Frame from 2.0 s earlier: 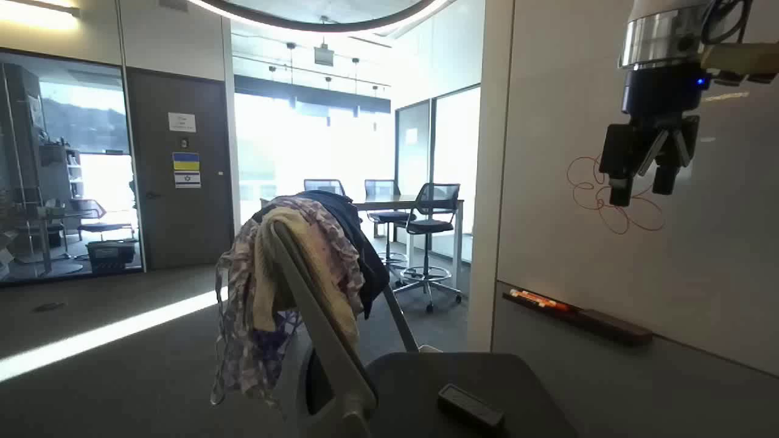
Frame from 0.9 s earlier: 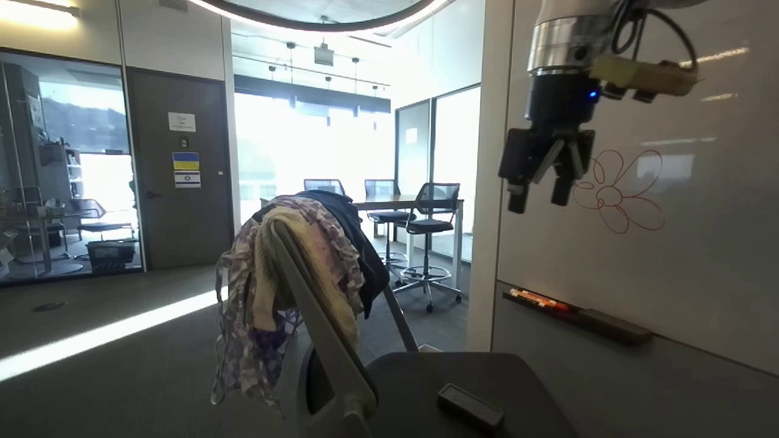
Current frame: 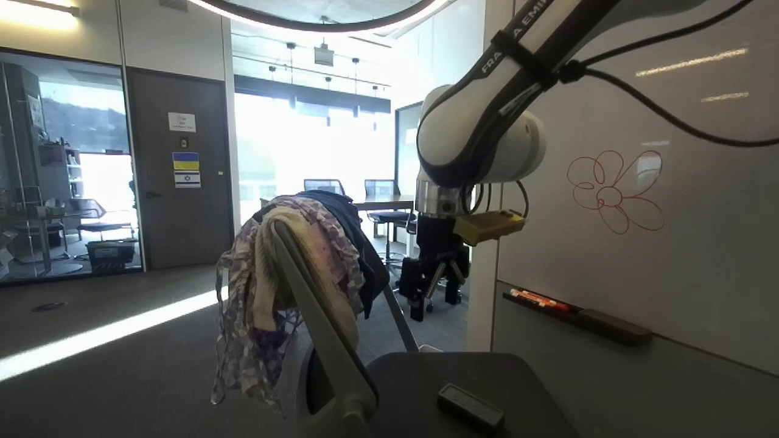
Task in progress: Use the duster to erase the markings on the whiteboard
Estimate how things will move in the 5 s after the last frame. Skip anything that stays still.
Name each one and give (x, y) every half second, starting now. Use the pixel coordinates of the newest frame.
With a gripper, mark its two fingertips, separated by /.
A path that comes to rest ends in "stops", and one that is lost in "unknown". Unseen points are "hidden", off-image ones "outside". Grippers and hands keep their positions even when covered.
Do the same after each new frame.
dark whiteboard duster: (471, 408) (471, 408) (471, 408) (471, 408) (471, 408) (471, 408) (471, 408) (472, 409) (506, 358) (555, 280) (578, 231)
gripper: (450, 303)/(418, 319) (445, 344)/(420, 366) (448, 350)/(424, 373) (465, 381)/(443, 406) (476, 390)/(455, 413) (474, 397)/(453, 419) (473, 402)/(458, 419) (473, 405)/(461, 418) (506, 353)/(493, 366) (555, 270)/(540, 288) (579, 218)/(564, 240)

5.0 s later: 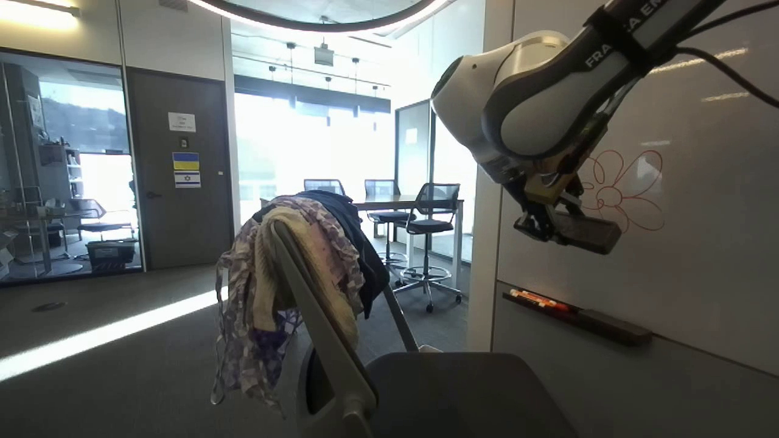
dark whiteboard duster: (578, 231) (619, 209) (647, 202) (653, 195) (632, 200) (604, 221) (601, 223) (615, 186) (620, 154) (608, 172) (584, 207)
gripper: (579, 218)/(564, 240) (611, 194)/(598, 218) (645, 184)/(635, 208) (654, 167)/(641, 191) (627, 174)/(618, 196) (599, 201)/(595, 222) (602, 196)/(596, 217) (614, 162)/(605, 183) (622, 129)/(615, 153) (605, 155)/(600, 178) (583, 191)/(577, 211)

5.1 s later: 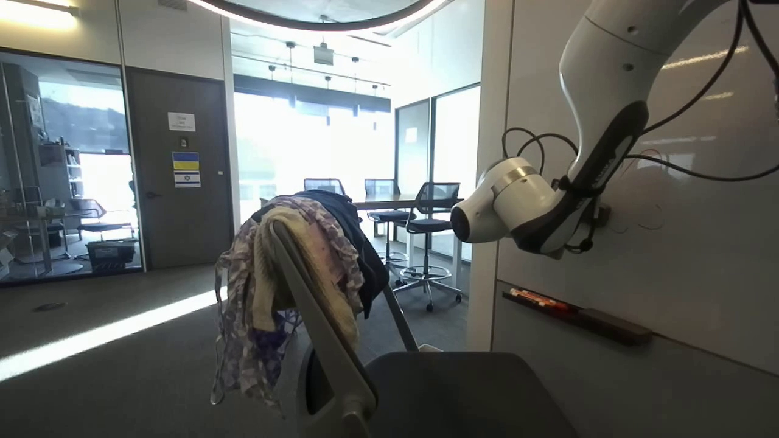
dark whiteboard duster: (581, 212) (580, 213) (600, 189) (638, 174) (654, 178) (648, 184) (594, 191) (546, 225) (509, 303) (492, 372) (478, 417)
gripper: (580, 195)/(573, 215) (580, 200)/(571, 219) (604, 172)/(589, 190) (642, 150)/(623, 170) (659, 163)/(639, 184) (653, 160)/(634, 181) (592, 171)/(574, 191) (549, 209)/(532, 226) (509, 291)/(494, 308) (493, 361)/(483, 379) (481, 381)/(470, 407)

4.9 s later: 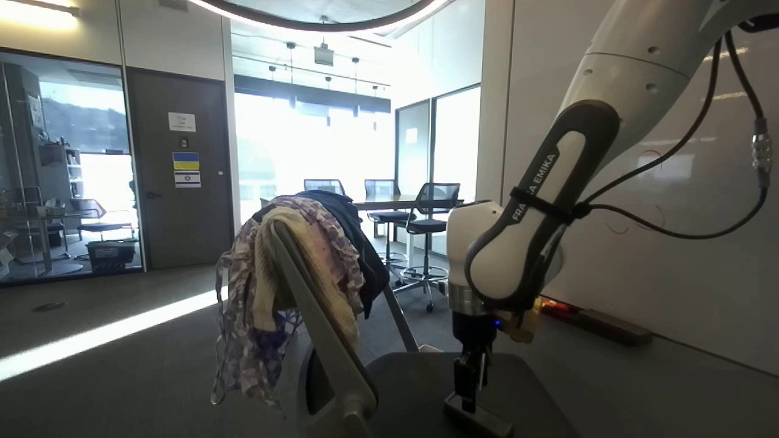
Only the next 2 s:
gripper: (480, 385)/(470, 410) (505, 344)/(494, 364) (555, 298)/(544, 313) (586, 278)/(566, 291) (587, 278)/(567, 291)

